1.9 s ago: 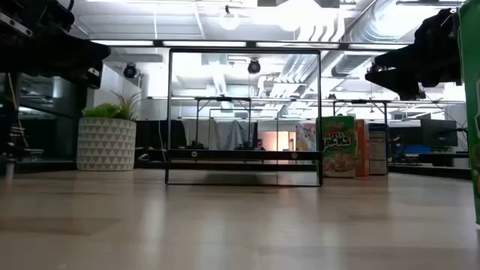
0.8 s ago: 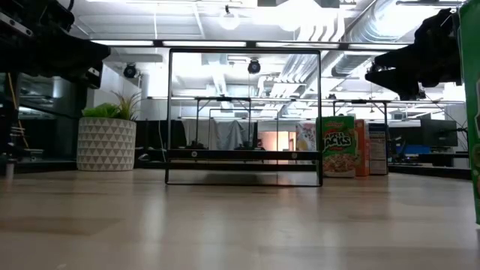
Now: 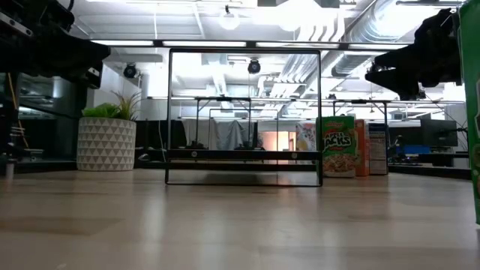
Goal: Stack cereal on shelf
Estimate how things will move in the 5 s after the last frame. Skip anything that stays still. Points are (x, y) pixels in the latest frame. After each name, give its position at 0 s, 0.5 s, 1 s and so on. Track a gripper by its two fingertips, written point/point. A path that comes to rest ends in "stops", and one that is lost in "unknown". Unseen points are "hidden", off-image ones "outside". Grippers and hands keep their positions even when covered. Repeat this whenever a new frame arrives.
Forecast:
robot's right gripper: (374, 63)/(364, 78) (374, 63)/(364, 78) (374, 63)/(364, 78) (374, 62)/(364, 78) (375, 12)/(369, 36) (334, 50)/(346, 57) (313, 43)/(328, 50) (358, 101)/(378, 95) (358, 120)/(379, 118) (356, 126)/(377, 126) (351, 122)/(371, 122)

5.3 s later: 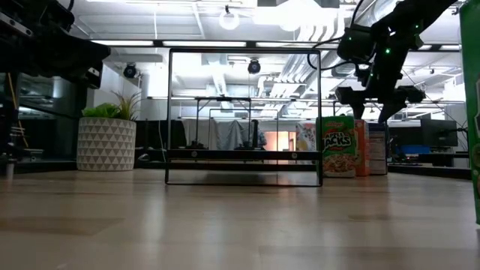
blue cereal box: (374, 149) (374, 149) (374, 149) (375, 148) (349, 117) (295, 83) (273, 106) (274, 119) (274, 126) stops
robot's right gripper: (355, 125)/(376, 125) (361, 129)/(383, 128) (356, 138)/(378, 137) (361, 138)/(378, 136) (347, 98)/(357, 97) (277, 65)/(285, 66) (267, 101)/(276, 101) (266, 108)/(275, 109) (268, 113)/(277, 114) (268, 117)/(278, 117) (260, 115)/(277, 116)

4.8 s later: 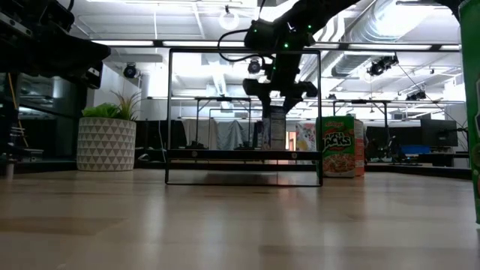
robot's right gripper: (264, 117)/(280, 117) (260, 117)/(277, 118) (264, 122)/(280, 124) (261, 124)/(278, 126) (260, 125)/(277, 128) (268, 129)/(284, 131) (285, 129)/(298, 130) (303, 81)/(311, 86) (333, 71)/(338, 77) (324, 69)/(327, 69) (324, 74)/(327, 76)

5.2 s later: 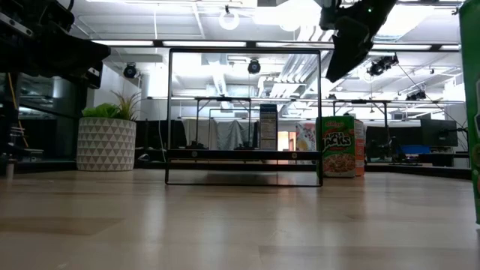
green Apple Jacks box: (336, 147) (336, 147) (336, 147) (336, 147) (336, 147) (333, 138) (315, 131) (294, 123) (279, 118) (280, 121) (282, 124)
robot's right gripper: (326, 80)/(330, 83) (326, 98)/(331, 100) (327, 112)/(329, 113) (331, 131)/(330, 129) (337, 134)/(338, 133) (335, 130)/(336, 131) (297, 61)/(304, 67) (277, 91)/(286, 93) (275, 103)/(284, 104) (274, 103)/(286, 105) (266, 101)/(283, 104)

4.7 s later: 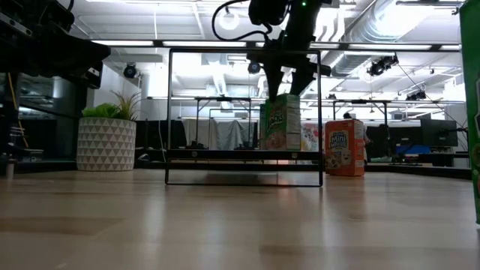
robot's right gripper: (271, 103)/(287, 105) (266, 101)/(283, 104) (261, 86)/(275, 88) (301, 77)/(303, 77) (308, 116)/(308, 116) (297, 123)/(297, 123) (296, 122)/(296, 122) (288, 119)/(288, 119) (287, 118)/(287, 118) (293, 123)/(293, 123) (285, 118)/(285, 118)

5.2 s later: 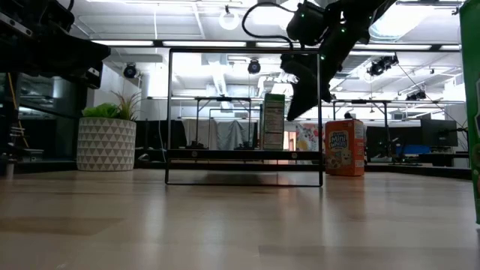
orange Mini-Wheats box: (345, 148) (345, 148) (345, 148) (345, 148) (338, 126) (330, 98) (322, 70) (305, 93) (289, 110) (284, 111) (288, 116)
robot's right gripper: (288, 121)/(288, 121) (325, 100)/(325, 101) (328, 111)/(343, 110) (332, 129)/(347, 128) (337, 133)/(351, 132) (342, 131)/(349, 130) (329, 49)/(334, 58) (302, 78)/(312, 82) (287, 89)/(297, 93) (283, 88)/(293, 92) (277, 86)/(291, 92)

